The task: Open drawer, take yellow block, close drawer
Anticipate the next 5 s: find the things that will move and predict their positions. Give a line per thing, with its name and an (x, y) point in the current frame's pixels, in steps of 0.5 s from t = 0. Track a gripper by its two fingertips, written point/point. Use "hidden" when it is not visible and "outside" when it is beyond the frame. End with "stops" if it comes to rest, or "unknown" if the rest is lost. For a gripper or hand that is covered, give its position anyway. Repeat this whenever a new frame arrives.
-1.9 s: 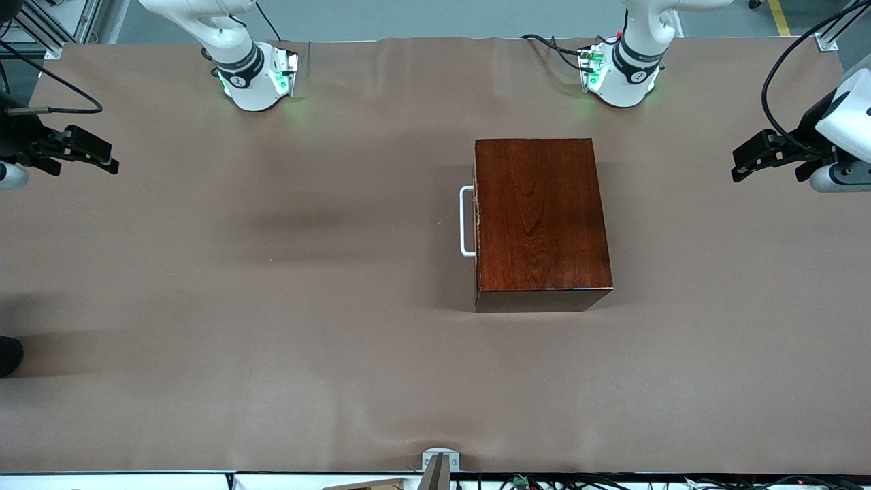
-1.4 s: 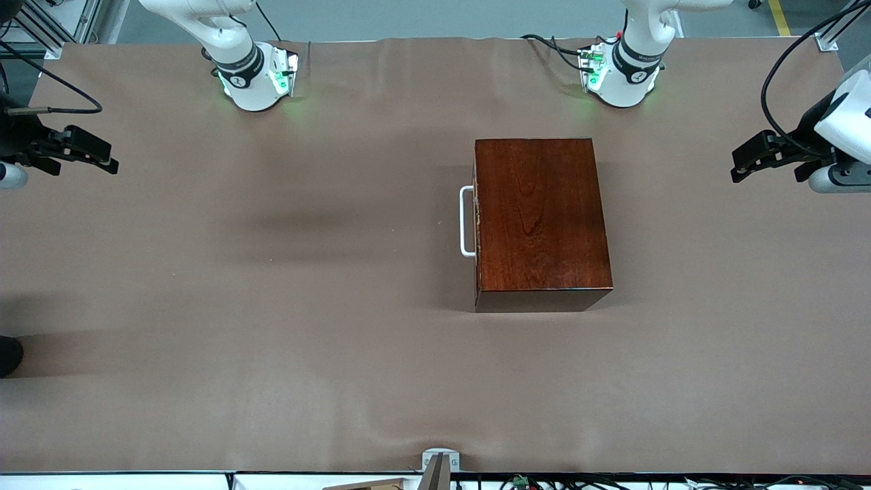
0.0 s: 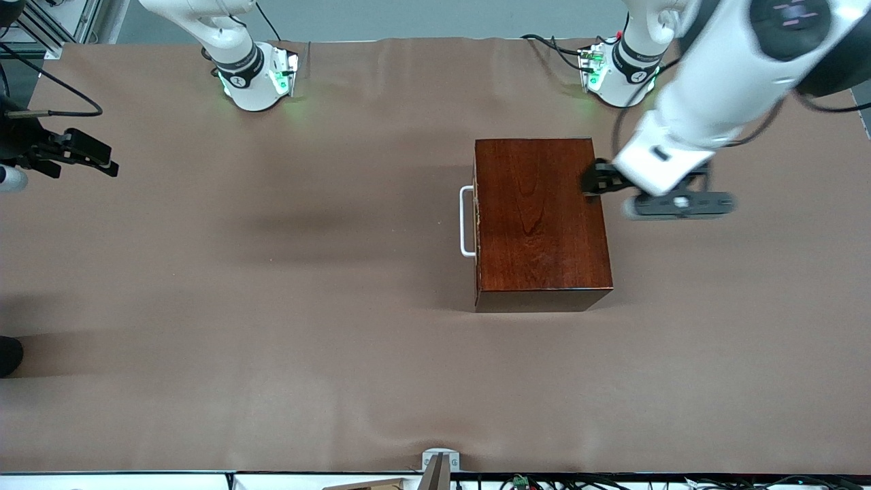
robot's left gripper: (588, 199)/(642, 198) (474, 191)/(525, 191) (405, 162)/(450, 160) (410, 182)/(452, 179) (420, 199)/(459, 196) (426, 212)/(464, 211) (425, 218)/(463, 218) stops

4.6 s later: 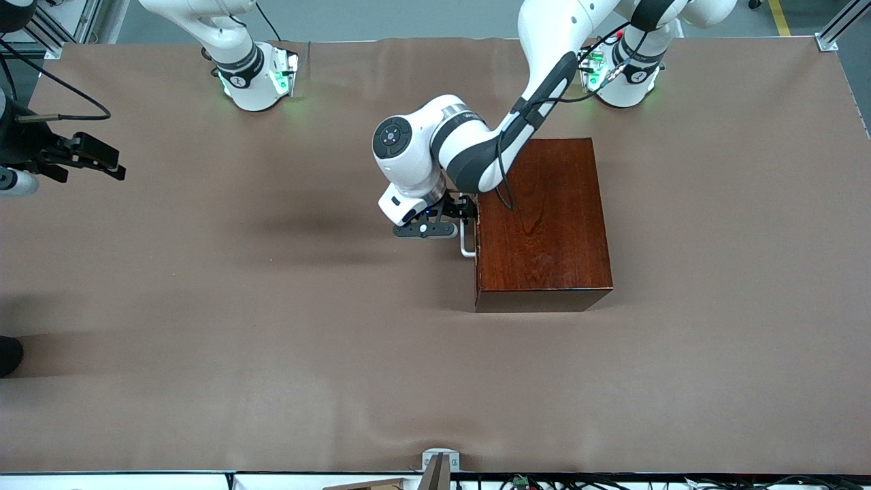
wooden drawer with white handle: (531, 223) (524, 223) (518, 223) (510, 223) (500, 223) (493, 223) (488, 223) (479, 223) (470, 223) (462, 223) (453, 222)
yellow block: hidden hidden hidden hidden (481, 218) (475, 218) (470, 218) (461, 218) (452, 218) (444, 218) (437, 216)
robot's left gripper: (428, 222)/(465, 221) (425, 224)/(462, 222) (412, 222)/(449, 221) (404, 222)/(441, 221) (394, 221)/(431, 222) (388, 220)/(426, 221) (382, 219)/(420, 220) (372, 217)/(410, 219) (364, 216)/(402, 219) (356, 215)/(395, 218) (346, 212)/(385, 216)
robot's right gripper: (68, 177)/(122, 175) (70, 178)/(123, 176) (71, 179)/(124, 177) (72, 179)/(125, 177) (82, 182)/(134, 181) (81, 183)/(134, 182) (81, 183)/(133, 182) (81, 183)/(133, 183) (81, 184)/(134, 183) (81, 184)/(134, 183) (94, 182)/(144, 187)

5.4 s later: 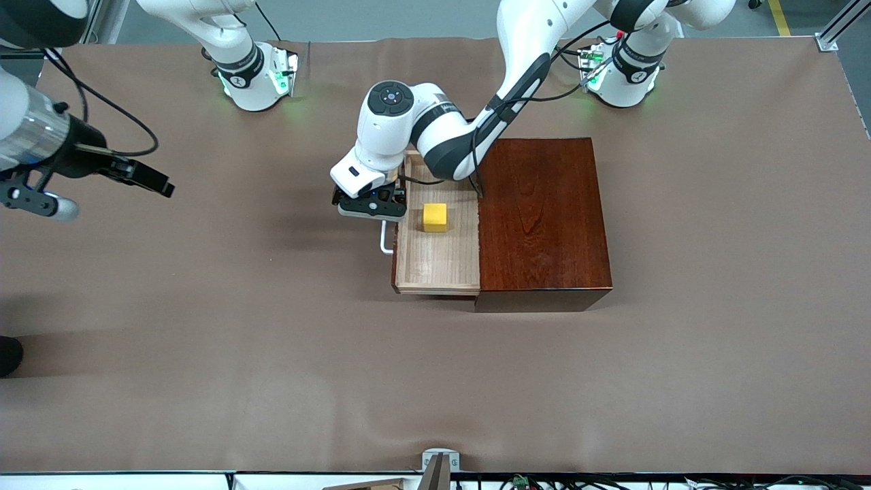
robot's left gripper: (346, 213)/(385, 217) (344, 206)/(383, 210) (345, 195)/(387, 197) (410, 174)/(460, 173) (521, 194)/(574, 193) (644, 212)/(700, 210) (730, 209)/(790, 211) (733, 200)/(793, 203) stops
robot's right gripper: (126, 177)/(171, 191) (164, 176)/(204, 200) (213, 171)/(244, 206) (253, 182)/(275, 222) (331, 190)/(345, 232) (388, 195)/(392, 235) (422, 192)/(424, 231) (429, 196)/(429, 234) (435, 198)/(435, 234) (437, 209)/(437, 230) (440, 211)/(440, 233)

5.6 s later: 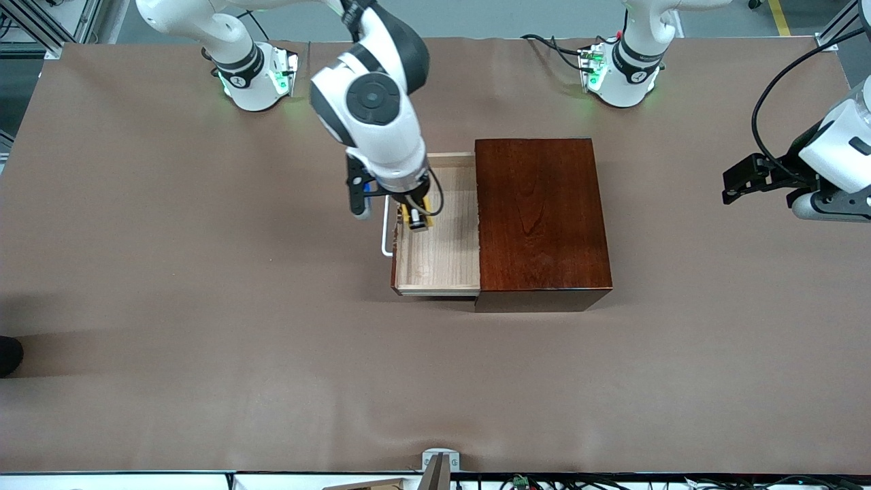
yellow block: (416, 212) (337, 226) (258, 239) (196, 255) (169, 279) (168, 296) (179, 300) (190, 305) stops
robot's left gripper: (727, 200)/(787, 203) (723, 199)/(783, 203) (671, 192)/(730, 203) (583, 168)/(638, 187) (458, 131)/(500, 157) (388, 138)/(406, 174) (367, 162)/(367, 199) (379, 188)/(371, 222) (389, 202)/(384, 238) stops
robot's right gripper: (419, 202)/(423, 225) (352, 214)/(363, 237) (246, 231)/(264, 249) (179, 246)/(200, 257) (159, 276)/(181, 280) (156, 298)/(178, 299) (168, 304)/(190, 306) (178, 303)/(198, 305) (171, 301)/(203, 305) (160, 297)/(195, 301) (136, 281)/(175, 285)

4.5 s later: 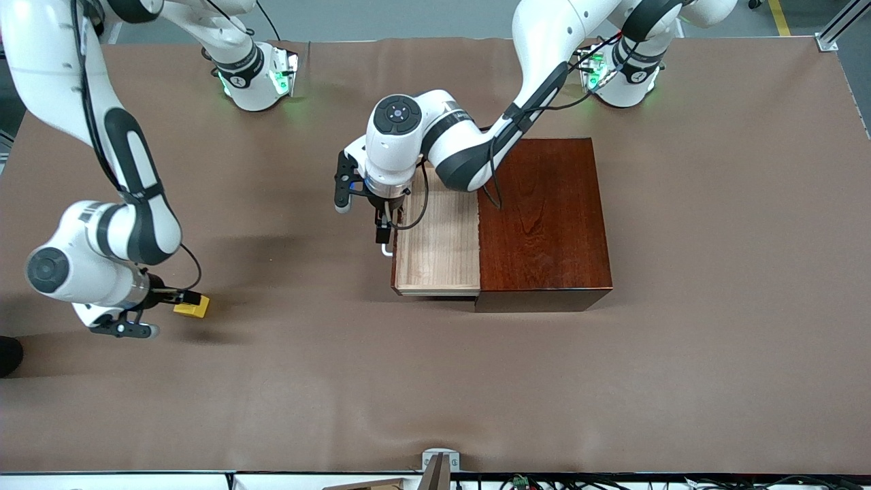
wooden drawer with white handle: (452, 223) (452, 223) (454, 223) (464, 223) (479, 223) (499, 223) (515, 223) (527, 223) stops
robot's left gripper: (382, 203)/(381, 239) (385, 207)/(385, 242) (390, 203)/(389, 238) (401, 203)/(399, 238) (417, 200)/(416, 236) (437, 201)/(437, 237) (453, 202)/(452, 238) (465, 203)/(465, 240) (472, 204)/(473, 241) (472, 203)/(473, 240) (447, 215)/(446, 251)
robot's right gripper: (158, 297)/(194, 301) (135, 280)/(174, 283) (113, 244)/(157, 246) (82, 213)/(130, 212) (46, 182)/(100, 180) (49, 173)/(104, 171) (46, 173)/(102, 171) (41, 172)/(97, 170) stops

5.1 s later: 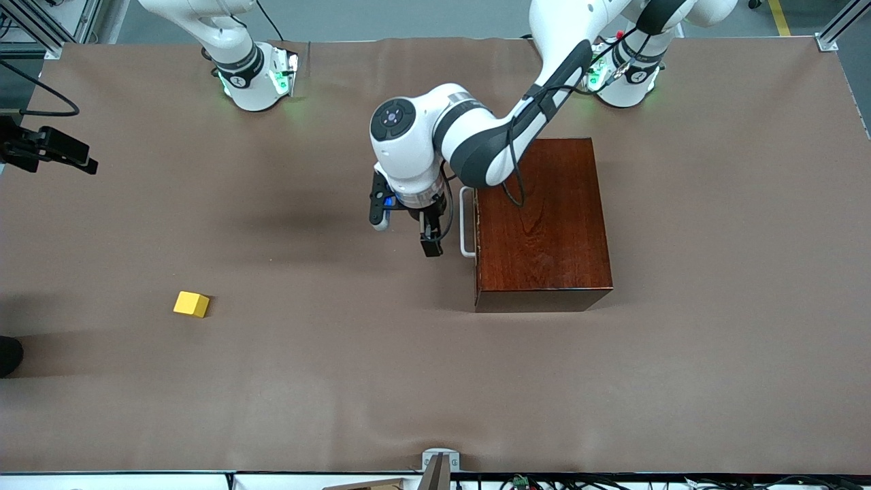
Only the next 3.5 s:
robot's left gripper: (439, 216)/(438, 252) (468, 214)/(488, 255) (638, 233)/(688, 272) (726, 205)/(789, 233) (731, 194)/(796, 198) (735, 185)/(793, 186) stops

